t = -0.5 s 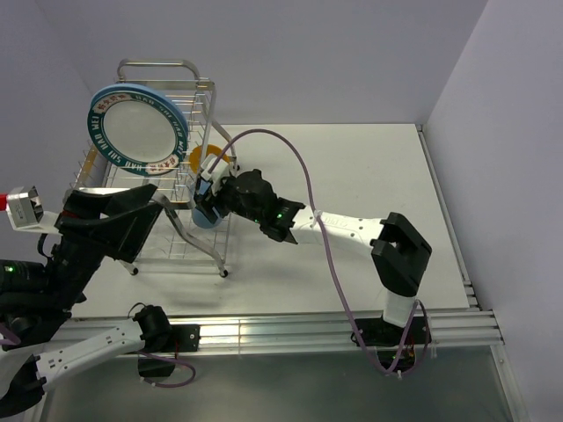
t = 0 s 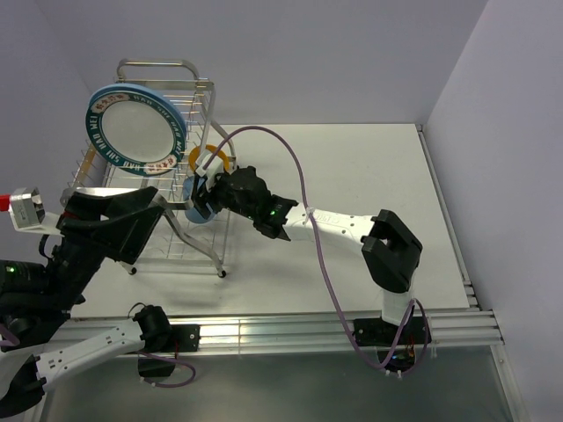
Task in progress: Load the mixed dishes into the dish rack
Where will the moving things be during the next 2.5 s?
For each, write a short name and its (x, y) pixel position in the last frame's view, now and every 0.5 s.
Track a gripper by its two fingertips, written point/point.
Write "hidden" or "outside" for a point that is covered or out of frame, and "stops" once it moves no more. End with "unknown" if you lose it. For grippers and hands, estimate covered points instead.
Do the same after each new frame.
blue plastic cup: (199, 200) (207, 209) (209, 220) stops
robot's left gripper: (154, 188)/(161, 204) (156, 188)/(163, 205) (166, 188)/(176, 204) (168, 188)/(178, 204) (171, 190)/(180, 205) (177, 201)/(185, 215)
robot's right gripper: (186, 200)/(201, 180) (195, 210)/(208, 191) (200, 221)/(212, 201) (198, 223)/(213, 200) (203, 223)/(221, 198) (242, 211)/(269, 195)

